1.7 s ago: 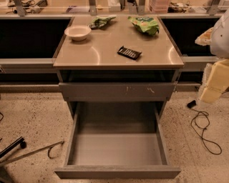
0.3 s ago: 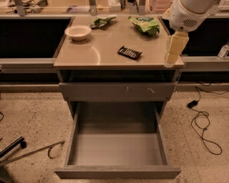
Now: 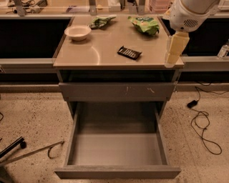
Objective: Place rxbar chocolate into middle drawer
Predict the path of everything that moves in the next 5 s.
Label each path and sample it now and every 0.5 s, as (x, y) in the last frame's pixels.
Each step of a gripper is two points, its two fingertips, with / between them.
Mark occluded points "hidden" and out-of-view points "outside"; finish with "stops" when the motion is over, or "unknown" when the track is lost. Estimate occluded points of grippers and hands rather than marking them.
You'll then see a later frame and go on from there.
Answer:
robot gripper with yellow fingers: (169, 67)/(167, 60) (160, 61)/(158, 54) (149, 55)/(147, 48) (141, 54)/(140, 47) (134, 56)/(134, 49) (130, 59)/(130, 51) (127, 58)/(127, 50) (124, 60)/(124, 52) (122, 62)/(122, 53) (121, 62)/(121, 53) (120, 61)/(120, 52)

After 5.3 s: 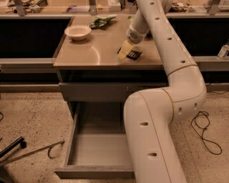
black rxbar chocolate bar: (130, 53) (130, 53) (130, 53) (130, 53) (130, 53) (129, 53) (129, 54) (129, 52) (131, 48) (134, 45) (142, 44)
robot gripper with yellow fingers: (119, 61)/(120, 52) (120, 62)/(121, 53) (121, 63)/(122, 54) (122, 63)/(124, 54) (123, 60)/(126, 51) (124, 59)/(127, 52) (125, 58)/(127, 52) (125, 56)/(128, 50) (127, 52)/(130, 46) (131, 49)/(133, 43) (138, 48)/(140, 43)

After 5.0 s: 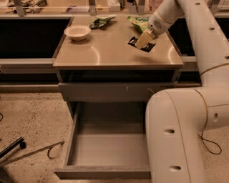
black rxbar chocolate bar: (142, 44) (152, 45) (154, 53) (147, 60) (143, 75) (140, 94) (138, 113) (130, 121) (121, 130) (116, 134) (117, 132)
robot gripper with yellow fingers: (138, 48)/(140, 43) (148, 49)/(150, 43) (151, 57)/(152, 49) (144, 64)/(145, 55) (140, 79)/(141, 70) (137, 97)/(139, 89) (135, 116)/(136, 108) (127, 124)/(128, 116) (119, 132)/(121, 125) (113, 137)/(116, 129) (113, 134)/(116, 127)

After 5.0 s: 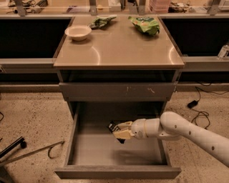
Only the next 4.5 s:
black rxbar chocolate bar: (117, 132) (117, 130) (119, 125) (121, 127) (121, 132) (122, 135) (122, 137) (122, 137) (122, 139) (123, 141)
robot gripper with yellow fingers: (113, 134)/(116, 127) (115, 132)/(117, 125) (116, 127)/(119, 121) (117, 129)/(120, 124) (117, 134)/(120, 129) (118, 137)/(121, 132) (118, 139)/(121, 134) (118, 139)/(121, 133) stops

